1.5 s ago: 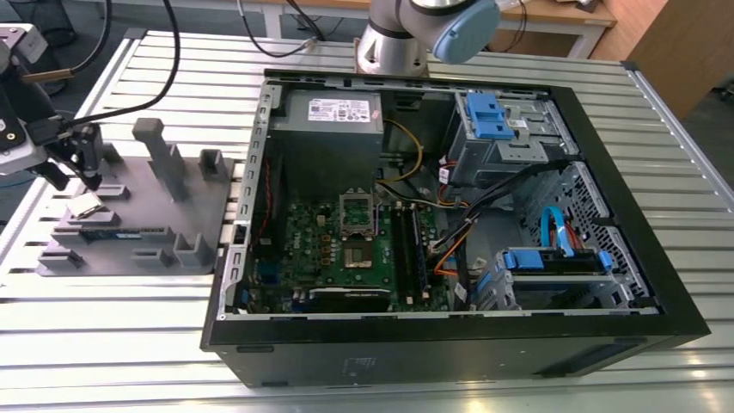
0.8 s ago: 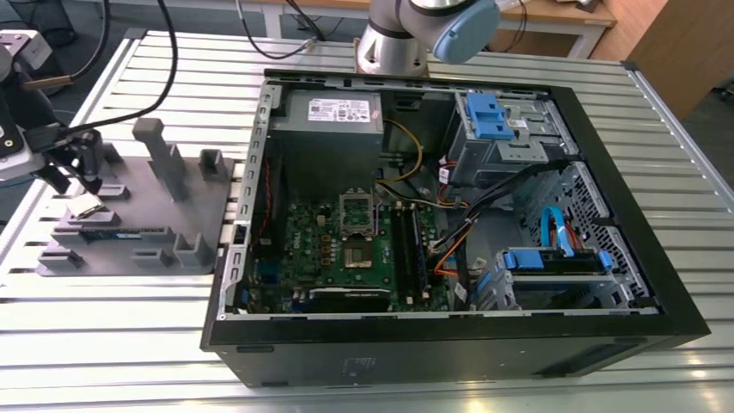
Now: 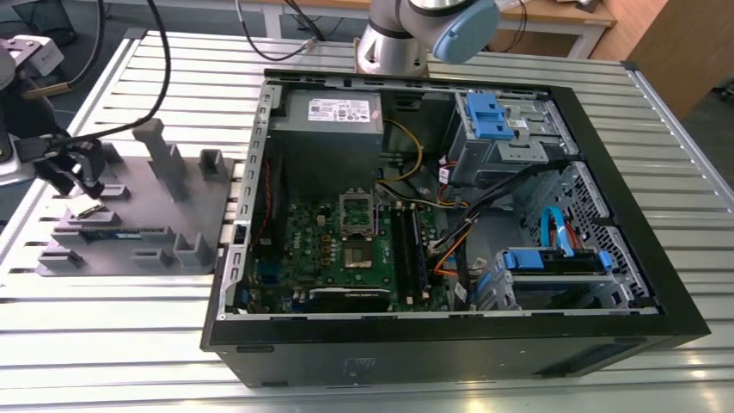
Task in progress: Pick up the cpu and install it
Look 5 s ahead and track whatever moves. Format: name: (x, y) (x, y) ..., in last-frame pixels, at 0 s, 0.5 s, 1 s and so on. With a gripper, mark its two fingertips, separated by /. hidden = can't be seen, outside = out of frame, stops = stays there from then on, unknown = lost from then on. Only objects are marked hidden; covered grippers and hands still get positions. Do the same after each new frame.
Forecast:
gripper: (111, 211)/(86, 208) (108, 212)/(83, 209) (107, 214)/(83, 210) (108, 217)/(85, 211) (108, 219)/(87, 212) (108, 221)/(88, 213) stops

